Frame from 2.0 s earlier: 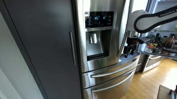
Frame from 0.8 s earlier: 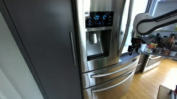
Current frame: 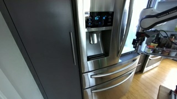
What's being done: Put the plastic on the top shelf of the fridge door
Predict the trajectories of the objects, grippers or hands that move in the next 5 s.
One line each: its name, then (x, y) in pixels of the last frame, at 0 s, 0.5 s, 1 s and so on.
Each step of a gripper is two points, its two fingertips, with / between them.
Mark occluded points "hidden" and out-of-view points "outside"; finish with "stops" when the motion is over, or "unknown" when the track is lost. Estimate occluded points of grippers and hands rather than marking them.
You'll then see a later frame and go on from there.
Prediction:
gripper: (140, 45)/(135, 48) (136, 41)/(130, 44) (135, 42)/(129, 44) (130, 44)/(123, 45) (126, 44)/(120, 45) (124, 45)/(118, 45) (123, 48)/(117, 48) (120, 48)/(117, 48) (119, 48)/(119, 48) (119, 47)/(116, 46) (120, 48)/(115, 46)

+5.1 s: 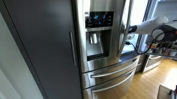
yellow and red plastic packet: hidden hidden hidden (125, 47) (135, 41) (139, 37) (141, 33) (145, 27) (152, 19) (157, 17) (158, 16)
gripper: (120, 48)/(115, 47) (119, 47)/(117, 47) (120, 47)/(120, 47) (126, 44)/(126, 44) (137, 38)/(137, 38) (139, 38)/(138, 38) (139, 32)/(139, 32) (147, 24)/(146, 24) (154, 15)/(154, 15) (159, 12)/(159, 12) (159, 12)/(159, 12)

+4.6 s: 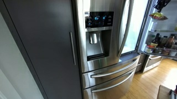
yellow and red plastic packet: (158, 17) (158, 16) (160, 18) (164, 18) (165, 18) (160, 20) (158, 27) (157, 28) stops
gripper: (160, 12)/(160, 12) (159, 12)/(159, 12) (160, 13)/(160, 13) (167, 15)/(167, 15) (167, 13)/(167, 13) (162, 13)/(162, 13) (163, 12)/(159, 14) (172, 11)/(161, 15) (172, 10)/(160, 15) outside/(165, 13) outside/(170, 12)

